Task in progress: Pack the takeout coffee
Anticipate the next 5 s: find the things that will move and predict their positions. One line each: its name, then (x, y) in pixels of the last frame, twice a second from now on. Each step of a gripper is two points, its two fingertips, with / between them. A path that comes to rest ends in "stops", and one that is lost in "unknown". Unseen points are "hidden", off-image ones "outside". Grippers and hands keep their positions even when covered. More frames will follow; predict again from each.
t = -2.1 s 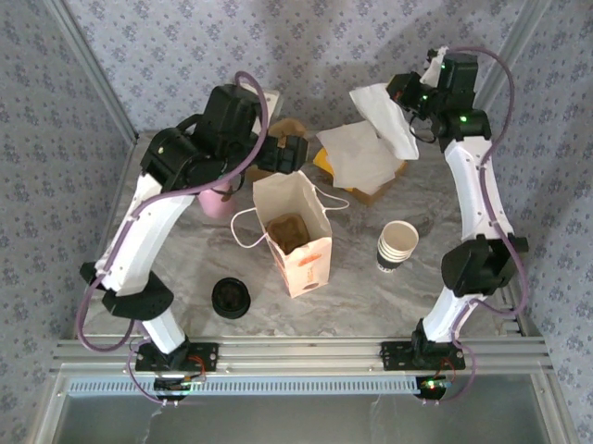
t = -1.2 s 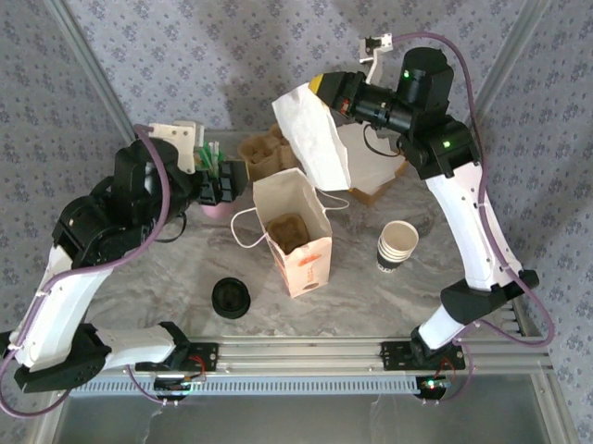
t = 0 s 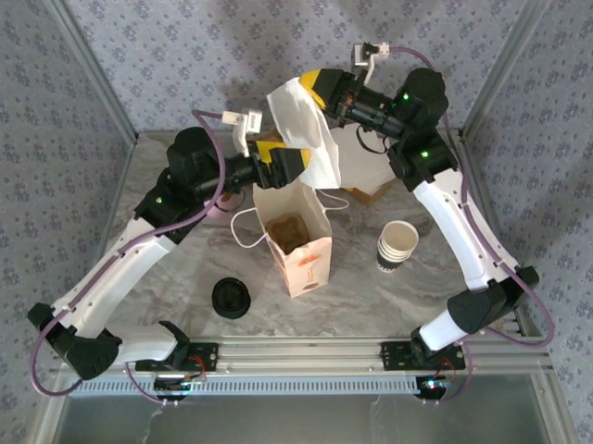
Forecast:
white paper napkin: (306, 132) (325, 117) (335, 117) (317, 152) (298, 186) (284, 211) (291, 203) (298, 195) (302, 195) (301, 200) (295, 201)
robot's left gripper: (285, 147)/(308, 152) (295, 169)/(327, 205) (313, 148)/(345, 176) (314, 143)/(315, 143) (253, 168)/(253, 168) (253, 189)/(253, 189) (273, 180)/(273, 180) (281, 170)/(281, 170) (288, 178)/(288, 178) (290, 178)/(290, 178) (271, 187)/(271, 187)
robot's right gripper: (304, 78)/(304, 78) (334, 56)/(334, 56) (341, 62)/(341, 62) (354, 60)/(353, 62) (387, 77)/(388, 88) (382, 90)/(384, 101) (385, 98)/(387, 109) (391, 107)/(393, 118) (392, 109)/(394, 120) (393, 110)/(395, 120) (393, 115)/(394, 125)

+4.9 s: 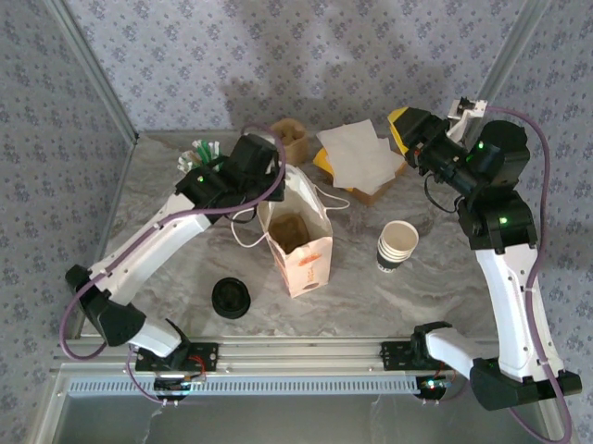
white paper napkin: (296, 199) (292, 210) (291, 214) stops
white paper napkin: (356, 154) (356, 154) (356, 154) (356, 154) (356, 154) (356, 154) (357, 147) (357, 133) (358, 118) (356, 87) (338, 87)
robot's left gripper: (275, 180)/(275, 180) (265, 200)/(269, 200) (248, 168)/(277, 171) (242, 152)/(274, 157) (242, 153)/(273, 157) (242, 154)/(274, 158) (243, 154)/(274, 158) (246, 156)/(277, 160) (250, 153)/(281, 158) (295, 152)/(329, 177) (298, 141)/(339, 172)
robot's right gripper: (393, 115)/(394, 125) (384, 119)/(388, 130) (366, 137)/(383, 144) (328, 132)/(348, 134) (325, 147)/(342, 147) (327, 148)/(340, 148) (330, 153)/(336, 153) (334, 146)/(334, 146) (351, 116)/(351, 116) (359, 77)/(359, 78) (343, 77)/(343, 77)

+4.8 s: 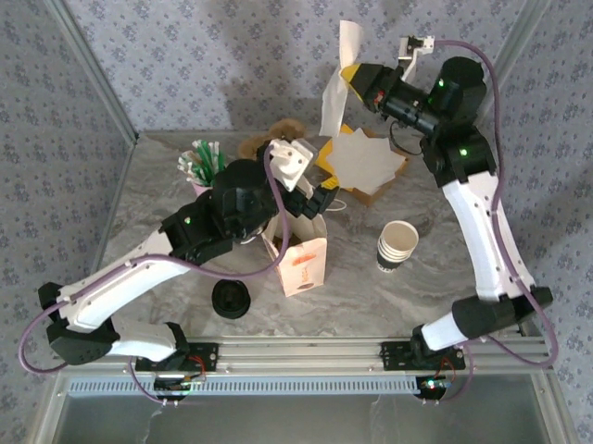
white paper napkin: (339, 80) (335, 98) (323, 134) (310, 164) (300, 174) (288, 181) (287, 189) (281, 194) (284, 197) (285, 192) (281, 187)
robot's left gripper: (293, 147)/(331, 176) (296, 134)/(329, 158) (312, 139)/(312, 139) (260, 145)/(260, 145) (267, 146)/(267, 146) (270, 133)/(270, 133) (282, 140)/(282, 140) (289, 147)/(289, 147) (299, 158)/(299, 158) (297, 161)/(298, 162) (198, 137)/(241, 164)
robot's right gripper: (347, 72)/(347, 72) (342, 88)/(342, 89) (347, 91)/(347, 92) (412, 90)/(417, 100) (339, 146)/(346, 149) (309, 206)/(316, 174) (292, 198)/(305, 150) (283, 190)/(295, 145) (291, 186)/(297, 149) (295, 168)/(295, 167) (294, 161)/(294, 160)

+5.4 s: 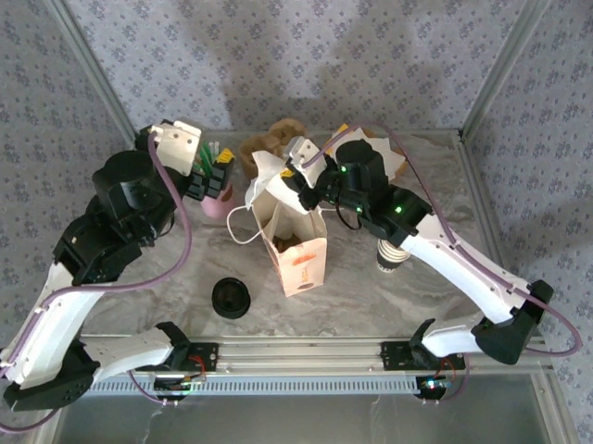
white paper napkin: (276, 183) (275, 184) (274, 185) (272, 190) (270, 194) (268, 199) (267, 203) (267, 205) stops
robot's left gripper: (172, 131)/(221, 150) (166, 136)/(216, 154) (164, 137)/(214, 154) (159, 138)/(210, 155) (154, 140)/(205, 156) (149, 141)/(201, 157) (150, 143)/(201, 158) (148, 147)/(200, 163) (147, 147)/(198, 162) (148, 148)/(199, 163) (128, 144)/(181, 150)
robot's right gripper: (283, 169)/(284, 169) (284, 171)/(284, 171) (287, 173)/(287, 172) (291, 173)/(292, 173) (286, 177)/(287, 176) (284, 185)/(284, 184) (277, 194)/(278, 194) (278, 199)/(278, 198) (280, 200)/(281, 200) (272, 200)/(280, 186) (291, 160)/(310, 138)

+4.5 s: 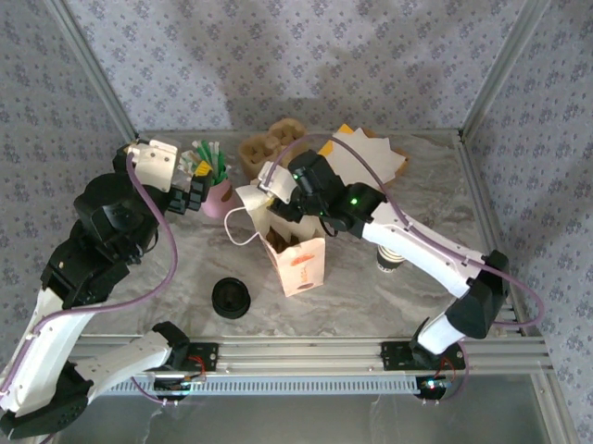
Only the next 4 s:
stack of paper cups: (396, 246) (396, 246) (396, 246) (395, 246) (395, 246) (391, 248) (389, 258) (390, 281) (390, 284)
robot's left gripper: (148, 148)/(199, 163) (129, 144)/(182, 151) (119, 199)/(158, 187) (139, 236)/(171, 223) (161, 215)/(192, 209) (168, 214)/(199, 211) stops
robot's right gripper: (273, 200)/(280, 186) (289, 162)/(307, 140) (432, 152)/(458, 156) (421, 196)/(451, 205) (405, 189)/(437, 192) (396, 186)/(427, 187) (387, 197)/(416, 195) (393, 203)/(425, 202) (394, 212)/(425, 213)

